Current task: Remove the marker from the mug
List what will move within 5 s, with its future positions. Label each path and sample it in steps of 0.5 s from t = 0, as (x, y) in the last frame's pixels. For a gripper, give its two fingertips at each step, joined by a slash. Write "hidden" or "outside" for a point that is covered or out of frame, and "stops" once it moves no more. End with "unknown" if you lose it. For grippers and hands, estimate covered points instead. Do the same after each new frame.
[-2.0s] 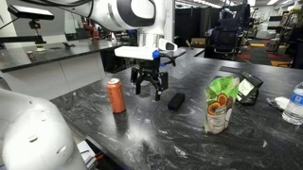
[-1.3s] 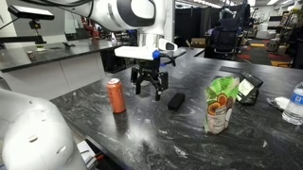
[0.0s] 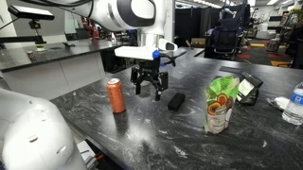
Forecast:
gripper: (158, 100)/(139, 94) (154, 91)/(136, 90) (164, 78)/(146, 81) (162, 76)/(145, 79) (160, 76)/(143, 79) (160, 68)/(144, 72) (151, 69)/(136, 73) (152, 68)/(139, 73) (148, 63)/(136, 68) (145, 65)/(134, 69) (144, 67)/(133, 72)

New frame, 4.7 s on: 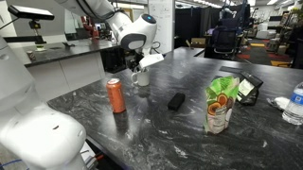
white marker: (142, 76) (142, 76) (142, 76) (142, 76) (142, 76) (142, 76) (143, 74) (144, 68) (147, 57) (155, 66) (161, 75)
gripper: (144, 67)/(133, 71) (143, 67)/(133, 72) (144, 68)/(133, 72) (142, 68)/(132, 72) (140, 70)/(133, 72) (138, 70)/(136, 70) (138, 69)/(137, 70) (140, 63)/(139, 64) (143, 51)/(141, 52) (150, 47)/(148, 48) (160, 68)/(158, 69)

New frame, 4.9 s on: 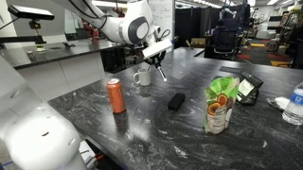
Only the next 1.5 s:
white marker: (161, 74) (160, 84) (159, 94) (158, 96)
gripper: (159, 65)/(157, 67) (161, 80)/(158, 81) (160, 89)/(156, 89) (159, 88)/(148, 89)

